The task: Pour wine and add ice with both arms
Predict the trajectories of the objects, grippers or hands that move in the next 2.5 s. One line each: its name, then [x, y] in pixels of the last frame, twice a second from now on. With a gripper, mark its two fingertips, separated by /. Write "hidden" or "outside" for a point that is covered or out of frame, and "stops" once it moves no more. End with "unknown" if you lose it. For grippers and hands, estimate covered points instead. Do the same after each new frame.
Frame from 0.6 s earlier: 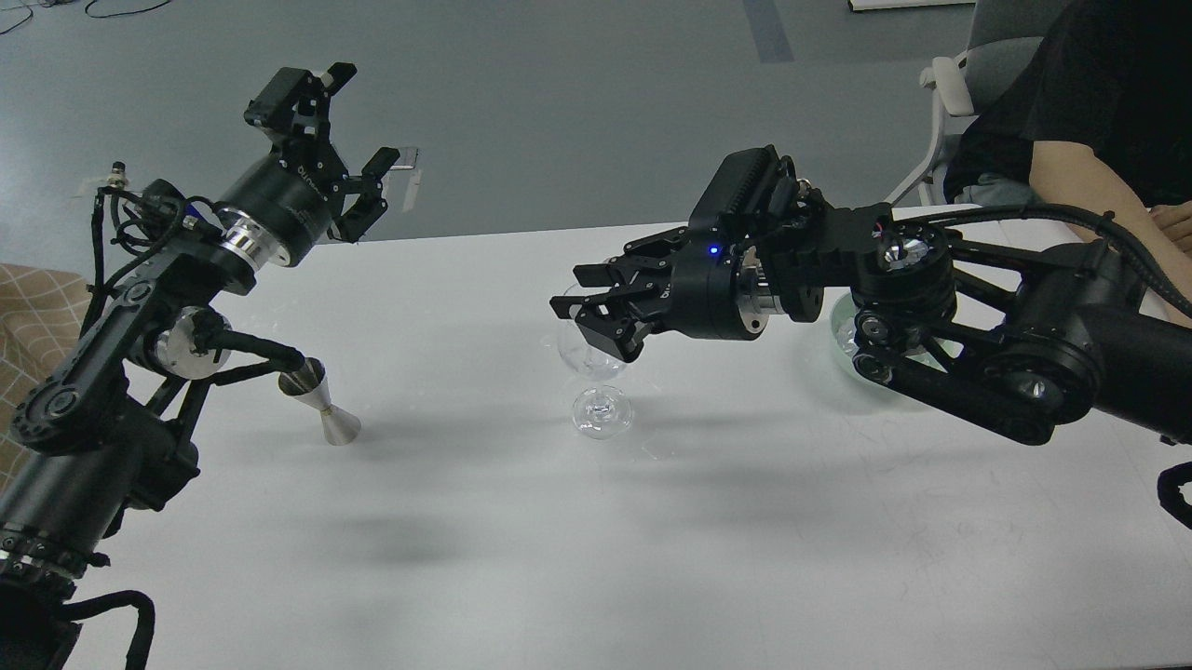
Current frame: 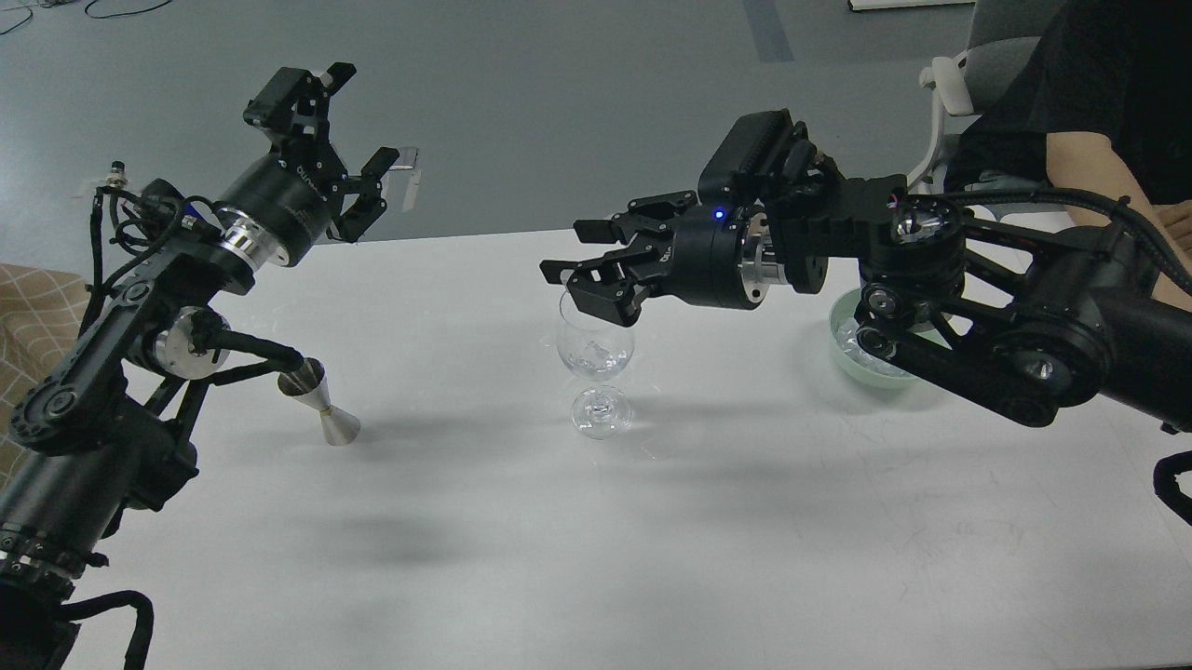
robot's left gripper: [347, 68]/[389, 145] [323, 48]/[371, 127] [271, 6]/[340, 84] outside/[330, 31] outside/[347, 31] outside/[364, 27]
robot's right gripper: [546, 286]/[596, 225] [629, 1]/[688, 18] outside outside outside outside

